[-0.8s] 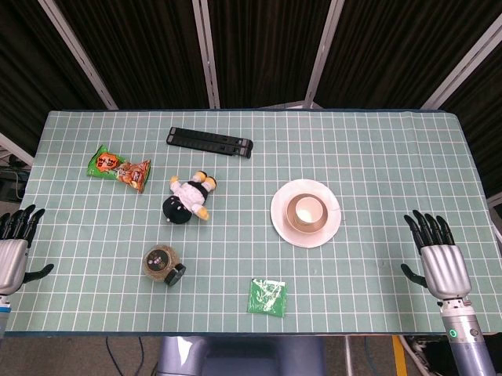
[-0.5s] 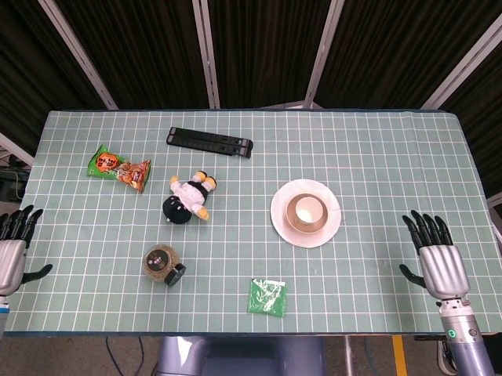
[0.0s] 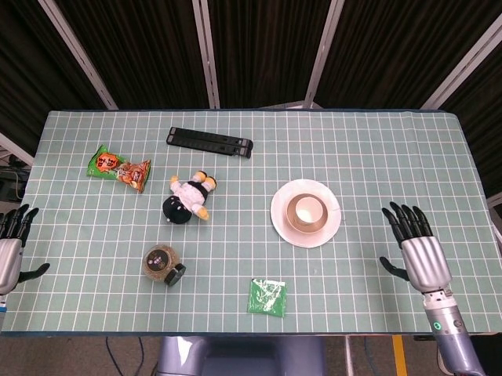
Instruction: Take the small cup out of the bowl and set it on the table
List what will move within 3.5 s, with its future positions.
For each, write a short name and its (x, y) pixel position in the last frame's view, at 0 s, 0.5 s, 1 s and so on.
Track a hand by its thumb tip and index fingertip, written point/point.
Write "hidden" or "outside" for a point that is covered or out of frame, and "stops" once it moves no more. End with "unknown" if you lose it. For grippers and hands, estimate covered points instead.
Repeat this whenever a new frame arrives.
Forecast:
small white cup: (308, 211) (308, 211) (308, 211) (308, 211) (312, 204) (364, 202) (389, 210) (390, 217)
right robot hand: (381, 258)/(384, 209) (323, 242)/(321, 220) (312, 231)/(310, 217) (312, 226)/(312, 219) (317, 217)/(317, 212) (368, 215)/(368, 211) (393, 222)/(393, 218) (395, 232)/(400, 204)

